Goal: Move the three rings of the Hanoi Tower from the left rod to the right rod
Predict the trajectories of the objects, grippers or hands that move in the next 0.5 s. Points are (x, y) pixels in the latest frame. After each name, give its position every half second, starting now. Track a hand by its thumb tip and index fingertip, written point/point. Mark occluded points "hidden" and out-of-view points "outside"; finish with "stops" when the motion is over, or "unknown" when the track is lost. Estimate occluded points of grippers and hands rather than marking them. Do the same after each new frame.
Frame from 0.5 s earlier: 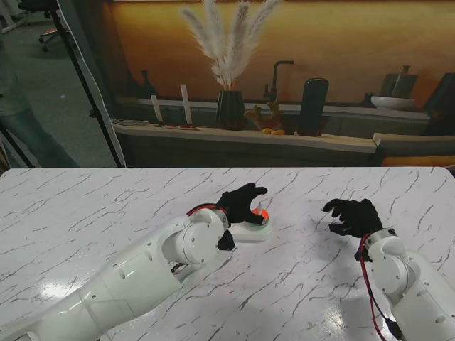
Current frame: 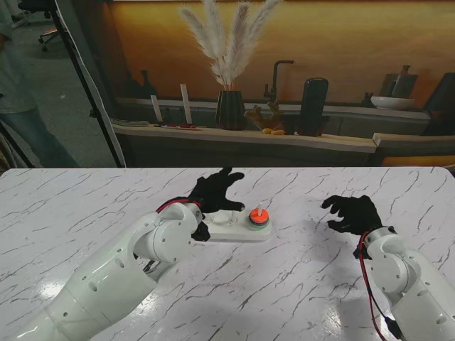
left black-gloved robot hand: (243, 207)/(243, 175) (206, 205)/(203, 176)
right black-gloved robot hand: (328, 223)/(322, 207) (312, 214)/(309, 194)

